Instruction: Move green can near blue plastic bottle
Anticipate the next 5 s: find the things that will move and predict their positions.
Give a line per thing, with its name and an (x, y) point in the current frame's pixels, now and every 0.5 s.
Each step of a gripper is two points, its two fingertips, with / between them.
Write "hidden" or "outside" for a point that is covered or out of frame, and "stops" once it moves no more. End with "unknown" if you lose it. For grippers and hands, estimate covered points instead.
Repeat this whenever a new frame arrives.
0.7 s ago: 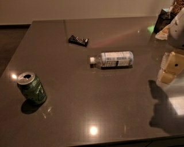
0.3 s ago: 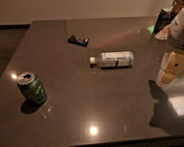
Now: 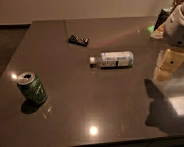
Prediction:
green soda can: (32, 88) (32, 88) (32, 88) (32, 88) (32, 88) (32, 88) (32, 88) (32, 88) (32, 88) (32, 88) (41, 82)
robot gripper: (157, 83)/(152, 36) (131, 84)/(126, 37) (102, 85)/(98, 38) (75, 87)/(74, 40) (57, 92)/(56, 45) (42, 98)/(41, 51) (38, 101)/(37, 56) (35, 104)/(35, 60) (32, 104)/(34, 65) (31, 97)/(35, 80) (41, 88)/(44, 74)

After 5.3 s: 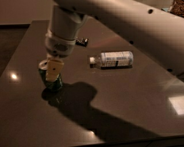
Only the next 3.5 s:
green soda can: (51, 75) (69, 69) (75, 68) (79, 66) (85, 64) (94, 59) (96, 60) (96, 61)
robot gripper: (51, 80)/(53, 67) (69, 74)/(70, 61) (76, 72)/(77, 60) (80, 71)/(81, 59) (86, 69)/(87, 57) (95, 64)/(95, 52) (97, 65)/(97, 52) (97, 66)/(97, 53)

